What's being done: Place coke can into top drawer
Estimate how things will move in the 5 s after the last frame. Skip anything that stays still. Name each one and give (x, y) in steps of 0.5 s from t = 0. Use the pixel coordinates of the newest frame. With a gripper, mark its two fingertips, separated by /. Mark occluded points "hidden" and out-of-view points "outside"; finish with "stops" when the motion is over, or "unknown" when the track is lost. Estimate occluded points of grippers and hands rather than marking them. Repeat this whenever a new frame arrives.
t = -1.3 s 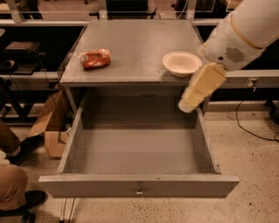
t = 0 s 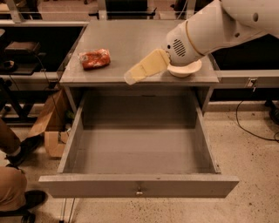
robot gripper with yellow fingers: (128, 80)/(133, 72) (101, 68)/(107, 61) (86, 59)/(93, 53) (80, 54)/(87, 48) (77, 53)/(84, 47) (71, 51)/(78, 45) (68, 49)/(76, 43) (68, 50)/(76, 44) (75, 52)/(81, 46) (80, 56)/(86, 49) (81, 61)/(86, 53)

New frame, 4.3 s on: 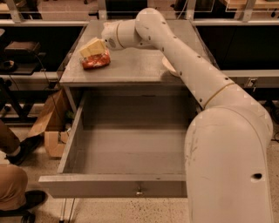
red coke can: (95, 59) (95, 59) (95, 59) (95, 59) (91, 61) (89, 60) (89, 59) (96, 51) (105, 54) (114, 67) (122, 85)
robot gripper with yellow fingers: (79, 54)/(85, 47) (81, 60)/(86, 52) (82, 64)/(86, 55) (83, 67)/(87, 57) (86, 64)/(88, 58) (87, 63)/(88, 58) (88, 61)/(89, 57) (96, 55)/(97, 50) (106, 58)/(107, 52) (115, 71)/(115, 65) (123, 88)/(122, 83)

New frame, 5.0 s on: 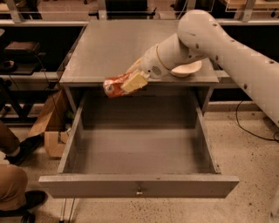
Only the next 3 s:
red coke can: (122, 85) (127, 101) (130, 111) (133, 117) (138, 123) (142, 129) (144, 133)
robot gripper with yellow fingers: (123, 88)/(122, 83) (127, 103)/(125, 97) (130, 111)/(128, 106) (133, 117)/(131, 112) (137, 124)/(135, 118) (141, 131)/(139, 125) (143, 135)/(141, 128)

